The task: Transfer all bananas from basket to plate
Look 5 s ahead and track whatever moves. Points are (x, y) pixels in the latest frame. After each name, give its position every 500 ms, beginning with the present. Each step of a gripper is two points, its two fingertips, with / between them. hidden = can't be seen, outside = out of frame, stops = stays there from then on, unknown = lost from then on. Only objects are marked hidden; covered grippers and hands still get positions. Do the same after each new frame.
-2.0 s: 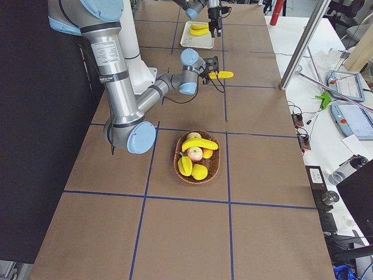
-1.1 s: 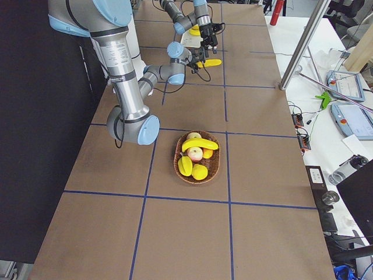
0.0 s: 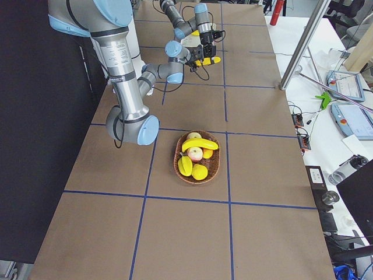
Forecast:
yellow banana: (207, 61) (208, 59) (209, 54) (210, 42) (207, 38) (202, 35) (200, 34) (200, 36) stops
robot's left gripper: (209, 66)/(213, 65) (211, 65)/(214, 65) (213, 61)/(216, 60) (215, 47)/(217, 47) (204, 35)/(205, 36) (201, 32)/(202, 34) (203, 31)/(203, 34) stops
robot's right gripper: (197, 61)/(198, 67) (195, 55)/(196, 67) (194, 51)/(195, 66) (199, 56)/(200, 71) (205, 76)/(205, 91) (206, 90)/(207, 105) (205, 98)/(206, 113) (201, 108)/(202, 123) (195, 128)/(197, 143) (192, 135)/(195, 148) (190, 137)/(194, 150)

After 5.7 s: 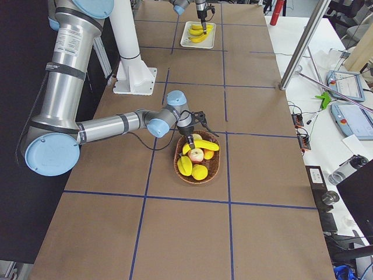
yellow banana: (200, 145) (204, 136) (209, 121) (215, 95) (215, 82) (210, 75) (206, 69) (204, 66) (203, 65) (203, 65) (206, 59)
robot's left gripper: (204, 31)/(205, 35) (205, 31)/(206, 36) (206, 32)/(207, 36) (210, 35)/(213, 37) (207, 46)/(211, 44) (205, 55)/(211, 52) (206, 61)/(211, 58) (205, 65)/(211, 62) (205, 69)/(210, 66) stops
robot's right gripper: (191, 142)/(193, 148) (195, 139)/(197, 145) (199, 117)/(201, 124) (208, 85)/(207, 92) (199, 71)/(199, 78) (195, 64)/(195, 71) (194, 62)/(194, 69) (193, 60)/(193, 67) (192, 60)/(193, 66) (192, 60)/(193, 66) (192, 55)/(194, 68)

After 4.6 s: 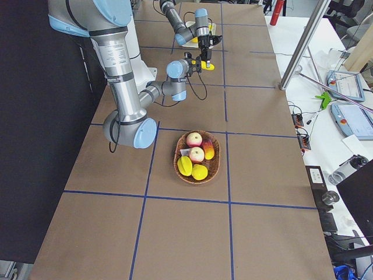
yellow banana: (203, 65) (206, 58) (210, 51) (212, 43) (206, 35) (201, 28) (201, 29) (201, 30) (199, 31) (197, 33) (195, 34)
robot's left gripper: (206, 70)/(208, 69) (207, 69)/(209, 68) (211, 65)/(213, 64) (219, 48)/(221, 47) (211, 37)/(213, 37) (205, 31)/(206, 32) (205, 31)/(205, 32) (206, 33)/(206, 34) stops
robot's right gripper: (192, 59)/(193, 66) (192, 54)/(194, 68) (196, 56)/(197, 71) (210, 64)/(211, 79) (225, 78)/(225, 95) (228, 97)/(229, 113) (227, 100)/(229, 116) (227, 100)/(229, 116) (227, 100)/(229, 116) (227, 102)/(229, 118) (228, 111)/(231, 127)

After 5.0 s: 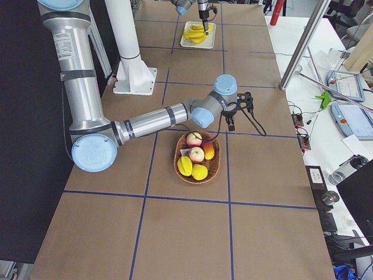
robot's left gripper: (205, 32)/(207, 36) (210, 25)/(212, 29) (216, 7)/(216, 12) outside outside stops
robot's right gripper: (229, 112)/(231, 128) (229, 134)/(235, 151) (220, 155)/(227, 174) (206, 175)/(211, 196) (203, 180)/(207, 202) (200, 184)/(202, 206) (197, 186)/(197, 208) (202, 180)/(201, 202) stops

